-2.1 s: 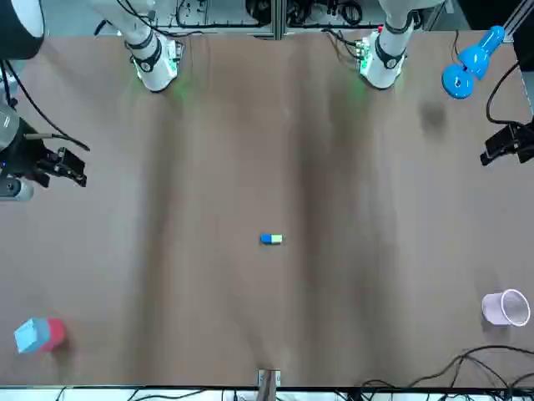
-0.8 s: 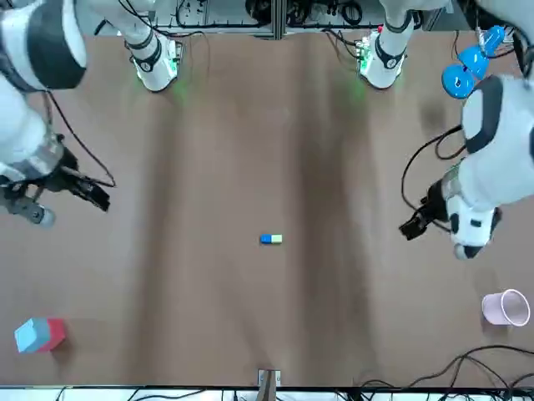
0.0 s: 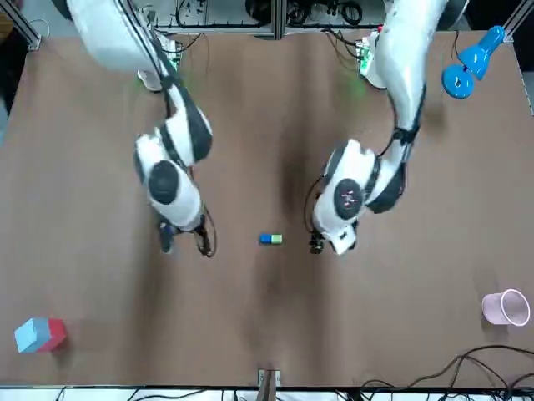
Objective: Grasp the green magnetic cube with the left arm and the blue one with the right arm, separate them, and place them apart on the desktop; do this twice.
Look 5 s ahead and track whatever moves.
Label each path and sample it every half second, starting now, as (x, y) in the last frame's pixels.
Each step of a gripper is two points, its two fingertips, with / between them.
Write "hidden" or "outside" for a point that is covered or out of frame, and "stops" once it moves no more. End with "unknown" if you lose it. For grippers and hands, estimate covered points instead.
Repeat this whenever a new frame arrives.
left gripper: (204, 255)/(210, 251) (247, 254)/(252, 247) (264, 251)/(266, 239) (265, 251)/(267, 238) (266, 249)/(267, 236) stops
right gripper: (315, 253)/(313, 244) (304, 260)/(302, 249) (292, 267)/(291, 255) (289, 263)/(287, 249) (286, 259)/(284, 244) (286, 257)/(284, 241) (285, 255)/(283, 239) (282, 250)/(280, 236) (282, 247)/(281, 237) (284, 248)/(282, 237) (310, 268)/(309, 260)

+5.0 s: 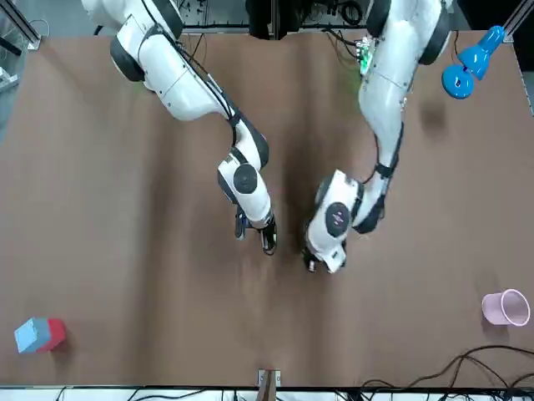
green magnetic cube: hidden (315, 313) (312, 320) (308, 324) stops
right gripper: (310, 268)/(309, 260) (315, 304)/(315, 295) (313, 324)/(314, 315) (306, 307)/(310, 301) (301, 285)/(304, 278) (293, 270)/(294, 261) (285, 255)/(284, 243) (282, 252)/(280, 239) (279, 252)/(277, 238) (276, 251)/(275, 237) (275, 248)/(274, 238)

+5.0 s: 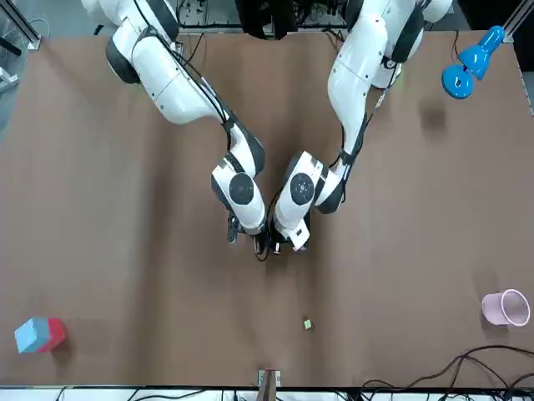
left gripper: (262, 246)/(264, 236) (262, 246)/(264, 236) (262, 246)/(264, 235) (263, 244)/(264, 233) (262, 243)/(263, 231) (260, 245)/(262, 231) (259, 247)/(261, 231) (259, 247)/(261, 231) (258, 248)/(260, 232) (252, 252)/(254, 235) (243, 253)/(245, 238)
right gripper: (275, 248)/(274, 238) (279, 256)/(278, 247) (296, 255)/(294, 247) (320, 211)/(319, 203) (327, 148)/(326, 140) (325, 122)/(325, 114) (322, 96)/(324, 87) (313, 138)/(314, 127) (306, 226)/(305, 215) (287, 254)/(286, 242) (278, 251)/(277, 237)

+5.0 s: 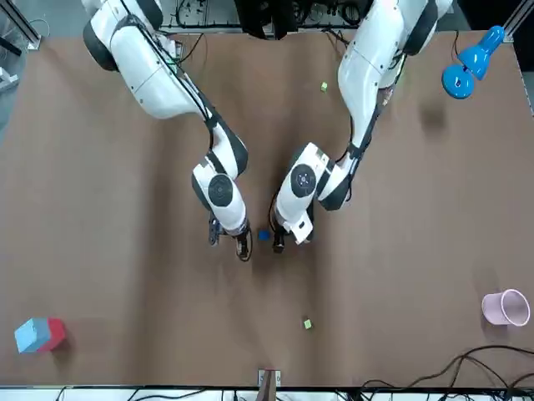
left gripper: (243, 253)/(245, 238) (240, 254)/(243, 239) (241, 254)/(243, 239) (241, 254)/(244, 239) (243, 253)/(246, 238) (249, 252)/(251, 237) (250, 253)/(253, 238) (252, 253)/(254, 238) (254, 251)/(256, 238) stops
right gripper: (278, 251)/(277, 237) (273, 250)/(271, 234) (271, 247)/(270, 233) (269, 244)/(268, 232) stops

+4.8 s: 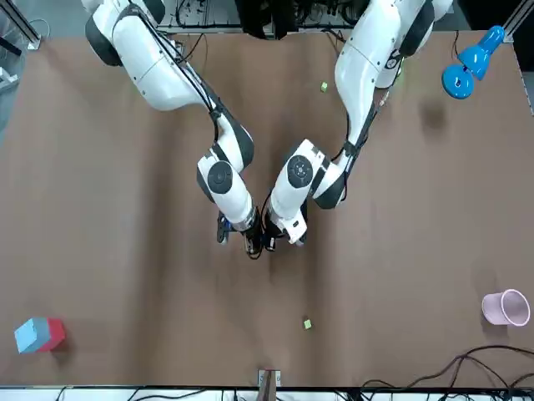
left gripper: (255, 248)/(257, 238) (254, 250)/(255, 240) (247, 255)/(249, 246) (214, 242)/(217, 235) (181, 229)/(184, 224) (154, 223)/(159, 218) (175, 192)/(179, 185) (211, 157)/(218, 149) (223, 127)/(230, 122) (223, 121)/(231, 116) (222, 119)/(232, 115)
right gripper: (267, 246)/(266, 236) (268, 246)/(267, 236) (274, 251)/(273, 241) (262, 239)/(261, 230) (250, 226)/(249, 218) (245, 221)/(246, 214) (270, 238)/(273, 231) (327, 239)/(332, 234) (400, 231)/(396, 224) (418, 211)/(412, 200) (422, 188)/(417, 173)

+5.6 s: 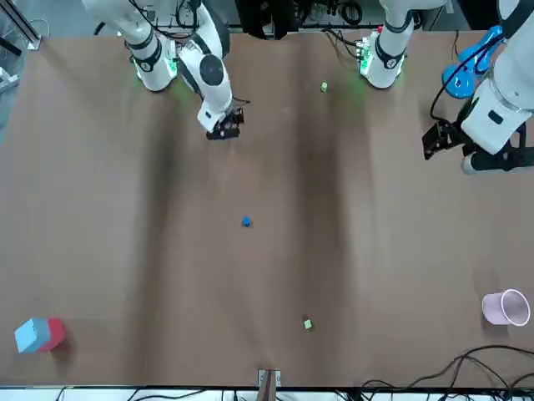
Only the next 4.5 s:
left gripper: (221, 117)/(232, 114) (231, 164)/(242, 161) (238, 199)/(250, 194) (242, 211)/(255, 207) (240, 221)/(254, 216) (241, 223)/(253, 219) (243, 224)/(251, 220) (235, 248)/(243, 245) (224, 279)/(231, 276) (211, 297)/(219, 293)
right gripper: (426, 160)/(423, 141) (424, 163)/(421, 145) (424, 166)/(421, 148) (425, 168)/(422, 150) (425, 171)/(422, 154) (430, 173)/(427, 155) (431, 176)/(429, 159) (428, 181)/(426, 164) (422, 185)/(420, 167) (431, 187)/(429, 170)

